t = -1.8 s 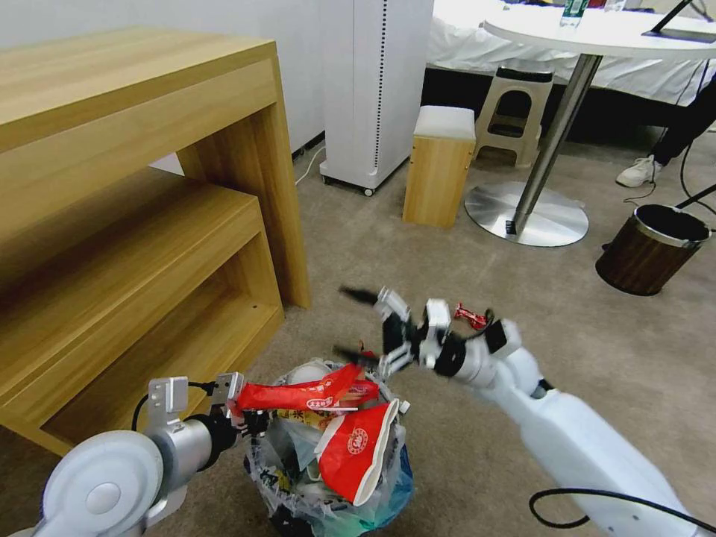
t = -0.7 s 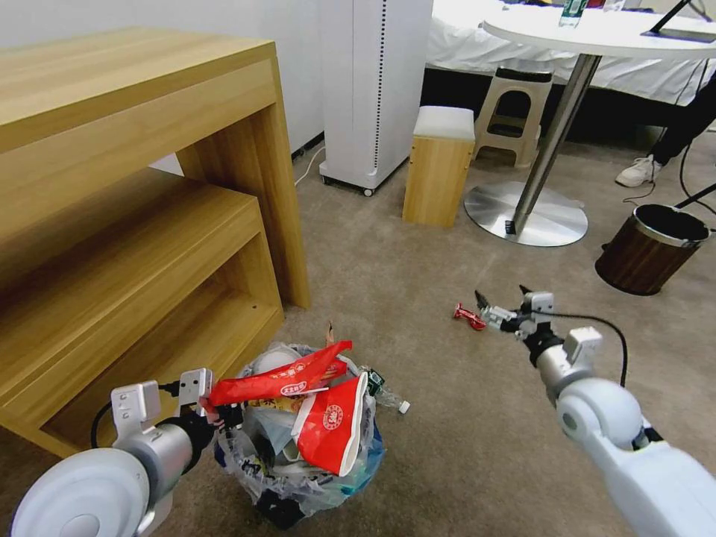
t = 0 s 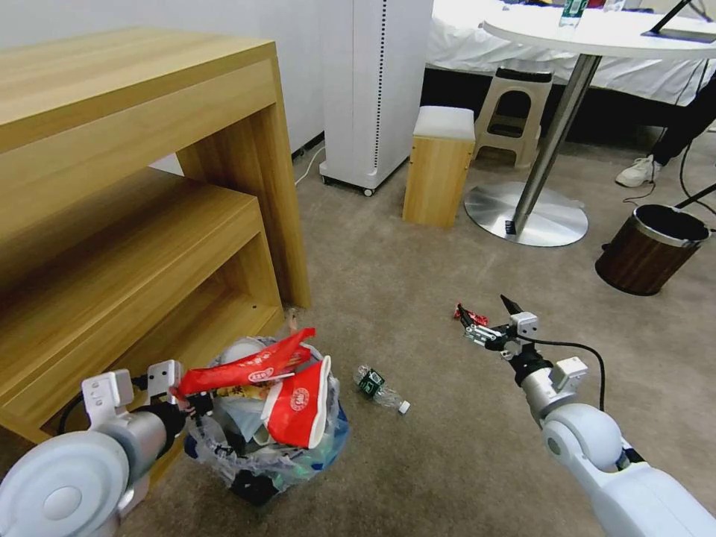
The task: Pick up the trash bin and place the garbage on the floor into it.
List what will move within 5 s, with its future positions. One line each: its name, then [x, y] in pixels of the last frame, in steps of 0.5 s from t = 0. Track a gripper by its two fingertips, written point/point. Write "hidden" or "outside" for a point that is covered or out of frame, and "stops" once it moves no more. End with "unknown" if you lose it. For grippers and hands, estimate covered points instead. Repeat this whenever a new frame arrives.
clear plastic bottle with green label: [381, 389] [381, 389] [381, 389] [381, 389] [382, 389] [390, 394] [395, 396] [399, 397] [398, 399] [405, 386] [383, 366]
robot's right gripper: [502, 298]/[459, 307] [463, 314]/[425, 330] [425, 360]/[395, 382] [399, 382]/[376, 409] [376, 374]/[353, 400] [386, 383]/[363, 409] [404, 377]/[380, 403] [411, 382]/[388, 408] [403, 391]/[388, 411] [406, 389]/[400, 397] [405, 332]/[400, 336]

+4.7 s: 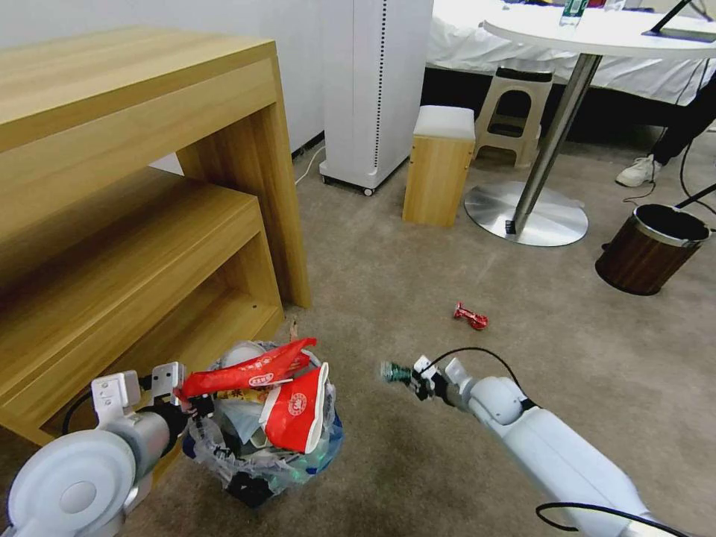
trash bin with plastic liner: [263, 423] [273, 428] [284, 434] [291, 439] [287, 439] [285, 438] [284, 436] [283, 433] [281, 430] [276, 426] [272, 423]
clear plastic bottle with green label: [409, 377] [366, 359] [322, 342] [287, 332] [285, 354] [289, 380] [295, 396] [293, 389] [290, 386] [287, 384] [284, 382]
crushed red can: [471, 317] [471, 317] [471, 317] [471, 317] [471, 317] [471, 317] [471, 317] hidden hidden hidden [452, 311]
robot's left gripper: [216, 391]/[217, 391] [239, 396]/[240, 396] [252, 401]/[253, 401] [248, 400]/[249, 400] [243, 399]/[244, 399] [245, 398]/[245, 398] [244, 398]/[244, 397] [240, 394]/[240, 394] [236, 394]/[237, 394] [232, 391]/[233, 391] [230, 388]/[231, 388]
robot's right gripper: [406, 375]/[402, 379] [395, 301]/[390, 305] [327, 281]/[324, 288] [267, 331]/[267, 340] [281, 353]/[282, 363] [266, 360]/[269, 390] [276, 350]/[286, 411] [328, 244]/[313, 287] [464, 209]/[423, 227] [526, 229]/[480, 246] [513, 252]/[469, 270]

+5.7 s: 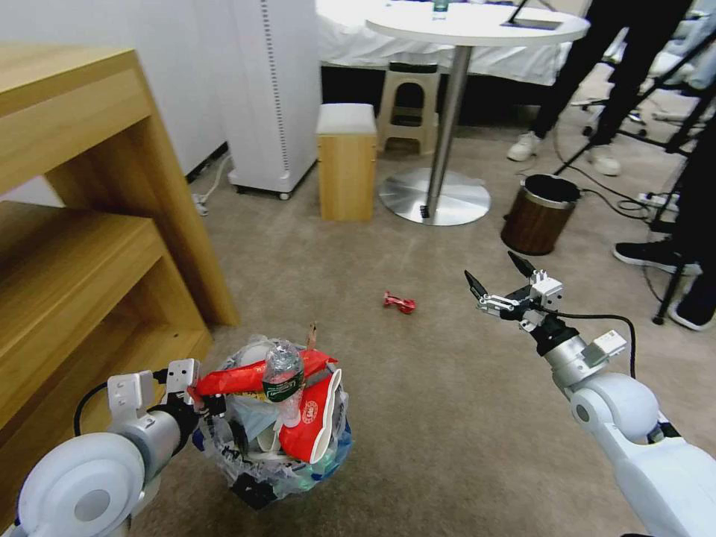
crushed red can: [399, 302] [394, 302] [394, 305] [397, 349] [403, 406] [405, 420] stops
robot's right gripper: [510, 254]/[467, 274] [506, 257]/[463, 277] [500, 263]/[458, 282] [498, 263]/[456, 282] [497, 262]/[456, 282] [470, 305]/[436, 331] [450, 358]/[430, 393] [444, 388]/[430, 424] [425, 404]/[418, 442] [418, 398]/[412, 435] [411, 403]/[405, 439]

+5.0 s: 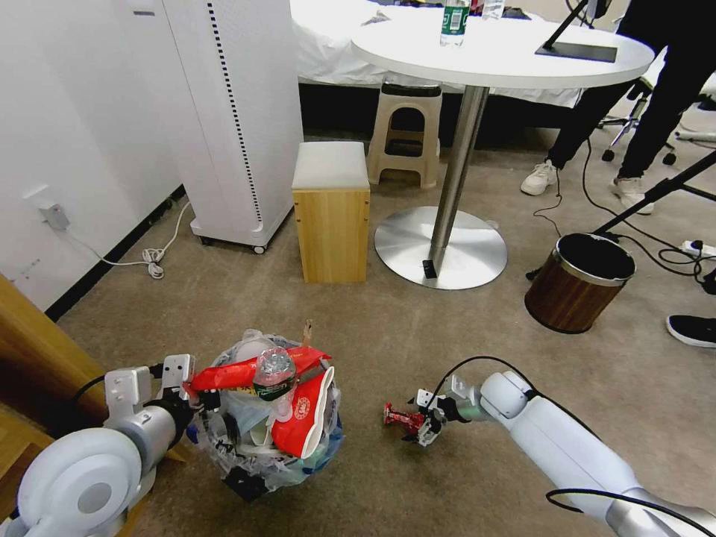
trash bin with plastic liner: [265, 416] [264, 416] [264, 416] [265, 417] [270, 420] [279, 423] stops
crushed red can: [405, 420] [404, 420] [408, 418] [409, 404] [396, 340] [354, 288] [296, 295] [252, 323] [258, 354] [276, 385] [281, 396]
robot's left gripper: [224, 380]/[225, 380] [223, 380]/[224, 380] [223, 380]/[224, 380] [224, 381]/[225, 381] [228, 383]/[228, 383] [237, 386]/[238, 386] stops
robot's right gripper: [411, 403]/[405, 439] [404, 415]/[400, 438] [403, 420]/[402, 428] [412, 411]/[411, 416] [401, 343]/[400, 348] [349, 285]/[348, 293] [292, 303]/[294, 314] [246, 324]/[249, 336] [266, 386]/[269, 396] [274, 398]/[277, 408] [279, 403]/[282, 412]

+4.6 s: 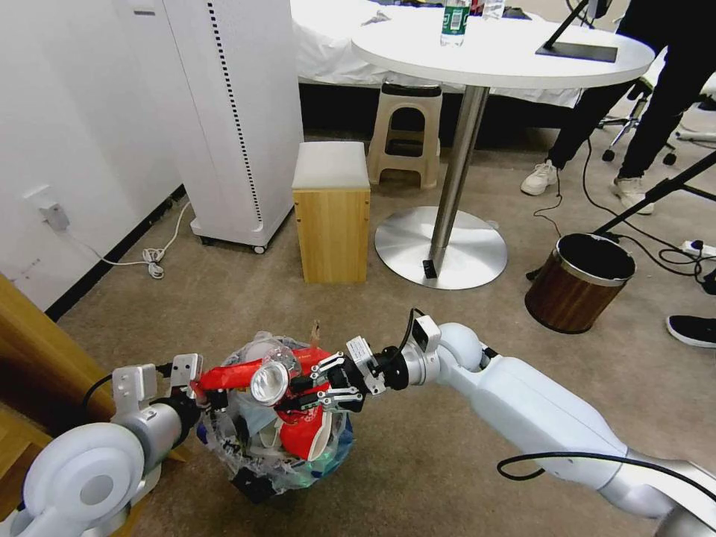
trash bin with plastic liner: [275, 420] [279, 421] [281, 422] [280, 423] [279, 424] [287, 423] [295, 422] [300, 424] [299, 432] stops
clear plastic bottle with green label: [284, 379] [288, 381] [289, 378] [287, 380] [285, 383] [286, 383] [286, 383] [284, 388] [273, 412] [269, 419] [267, 422]
crushed red can: [280, 392] [281, 397] [284, 400] [272, 422] [260, 443] [268, 442] [277, 441] [283, 443] [278, 453] stops
robot's left gripper: [234, 381]/[235, 381] [236, 383]/[237, 383] [238, 385]/[239, 384] [235, 383]/[236, 383] [235, 388]/[236, 388] [237, 405]/[238, 405] [248, 408]/[248, 408] [252, 406]/[253, 406] [237, 416]/[260, 405] [185, 376]/[236, 366] [197, 358]/[252, 363]
robot's right gripper: [277, 398]/[280, 408] [279, 404]/[281, 413] [281, 395]/[286, 418] [289, 361]/[303, 419] [370, 212]/[348, 251] [494, 193]/[455, 211] [497, 211]/[459, 230] [485, 221]/[448, 246] [484, 224]/[447, 251] [525, 231]/[478, 250] [621, 281]/[557, 286]

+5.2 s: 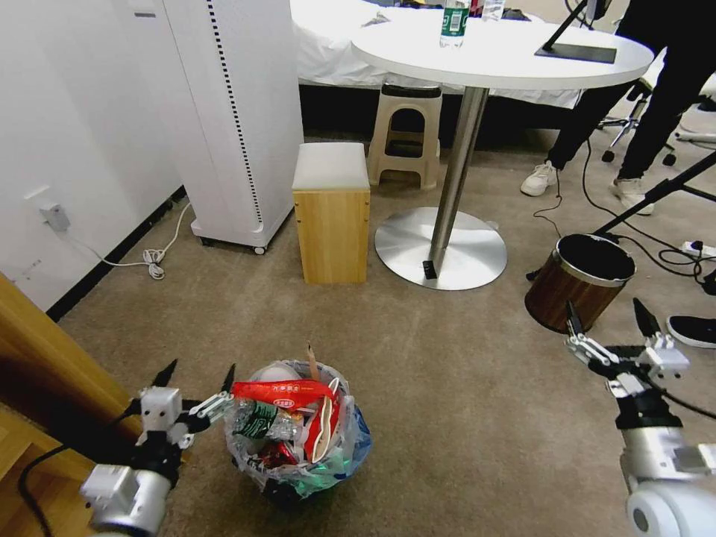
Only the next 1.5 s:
robot's left gripper: [176, 366]/[234, 371] [139, 375]/[201, 375] stops
robot's right gripper: [637, 303]/[570, 304] [645, 329]/[576, 332] stops

